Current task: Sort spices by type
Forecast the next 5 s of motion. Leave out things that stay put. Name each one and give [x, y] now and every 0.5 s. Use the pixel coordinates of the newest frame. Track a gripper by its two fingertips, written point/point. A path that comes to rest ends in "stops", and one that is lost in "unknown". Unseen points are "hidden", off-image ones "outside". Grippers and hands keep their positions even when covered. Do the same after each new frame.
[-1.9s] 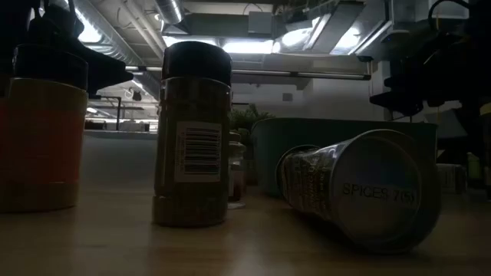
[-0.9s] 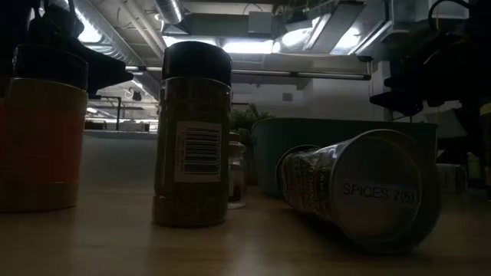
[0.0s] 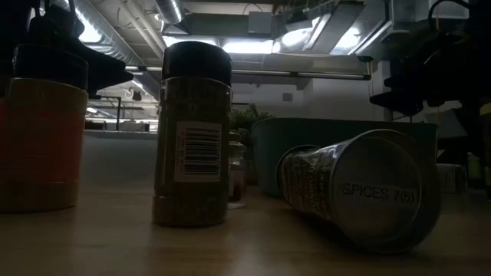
robot's left gripper: [132, 79]/[125, 70] [134, 50]/[128, 35] [160, 47]/[157, 33] [194, 80]/[198, 72] [196, 116]/[203, 109] [194, 122]/[199, 116] [193, 125]/[196, 120] [202, 142]/[207, 140] [205, 141]/[210, 139] [205, 140]/[210, 138] [196, 98]/[201, 93]

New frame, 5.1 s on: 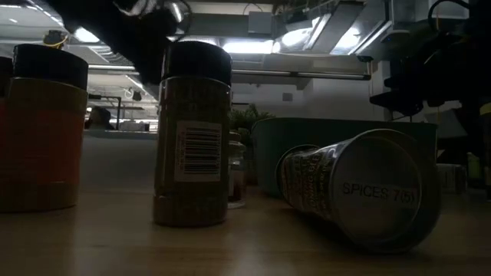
dark red spice bottle: hidden [149, 113] [149, 134] hidden hidden hidden hidden hidden hidden hidden hidden
robot's left gripper: [190, 88]/[195, 83] [155, 101]/[162, 99] [152, 130]/[161, 128] [157, 142]/[167, 142] [155, 145]/[169, 143] [159, 125]/[172, 121] [160, 107]/[173, 100] [170, 93]/[182, 85] [172, 89]/[184, 80] stops
robot's right gripper: [384, 88]/[371, 105] [384, 88]/[371, 105] [384, 88]/[371, 105] [384, 88]/[371, 105] [384, 88]/[371, 105] [384, 88]/[371, 105] [368, 92]/[376, 104] [367, 99]/[382, 111] [360, 120]/[377, 129] [355, 132]/[373, 136] [350, 137]/[369, 140]

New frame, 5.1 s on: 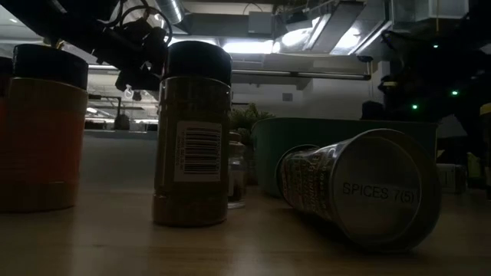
slim spice jar with pale label: hidden hidden hidden hidden [319, 125] [295, 86] [295, 81] [300, 86] [300, 86] [294, 79] [290, 73]
robot's left gripper: [172, 89]/[184, 80] [172, 89]/[184, 81] [172, 89]/[184, 81] [172, 89]/[184, 80] [172, 89]/[184, 80] [203, 71]/[210, 57] [250, 60]/[258, 45] [277, 71]/[287, 58] [280, 85]/[290, 72] [286, 88]/[295, 74] [287, 85]/[296, 71]
robot's right gripper: [347, 136]/[368, 139] [342, 147]/[365, 147] [341, 151]/[358, 154] [339, 145]/[350, 148] [318, 116]/[327, 120] [293, 68]/[296, 79] [295, 68]/[295, 81] [300, 71]/[297, 85] [300, 66]/[294, 79] [292, 65]/[289, 77] [289, 58]/[286, 70]

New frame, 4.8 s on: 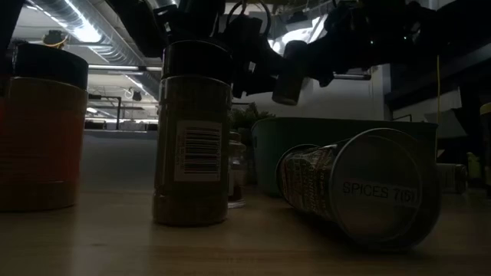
slim spice jar with pale label: [291, 73] [288, 72] [282, 68] [275, 64] [269, 60] [216, 73] [163, 86] [148, 107] [147, 116] stops
robot's left gripper: [287, 86]/[296, 73] [288, 83]/[297, 71] [290, 80]/[294, 75] [289, 80]/[293, 75] [266, 68]/[269, 63] [207, 50]/[210, 45] [157, 89]/[162, 85] [148, 115]/[153, 112] [147, 121]/[151, 119] [148, 120]/[151, 118] [150, 116]/[154, 114]
robot's right gripper: [290, 56]/[286, 69] [288, 55]/[286, 67] [288, 55]/[286, 67] [289, 53]/[285, 71] [303, 43]/[298, 62] [320, 53]/[318, 69] [321, 54]/[318, 70] [316, 60]/[314, 75] [299, 77]/[299, 90] stops

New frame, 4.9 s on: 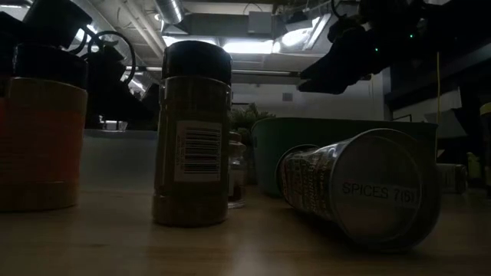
slim spice jar with pale label: [148, 114] [148, 122] [148, 130] [150, 134] [151, 141] [153, 144] hidden hidden hidden hidden hidden
robot's left gripper: [149, 119]/[153, 116] [152, 122]/[157, 120] [149, 136]/[156, 133] [149, 138]/[157, 134] [151, 140]/[157, 135] [151, 132]/[158, 126] [151, 117]/[156, 109] [158, 91]/[163, 79] [176, 79]/[181, 71] [171, 60]/[173, 52] [165, 71]/[172, 58]

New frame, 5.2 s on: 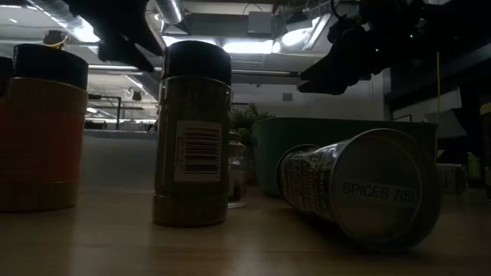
robot's left gripper: [153, 69]/[161, 55] [75, 63]/[90, 43] [11, 72]/[38, 59] outside/[9, 69] outside/[9, 67] outside/[7, 67] outside/[7, 67] outside/[11, 69] outside/[9, 70] outside/[9, 71] outside

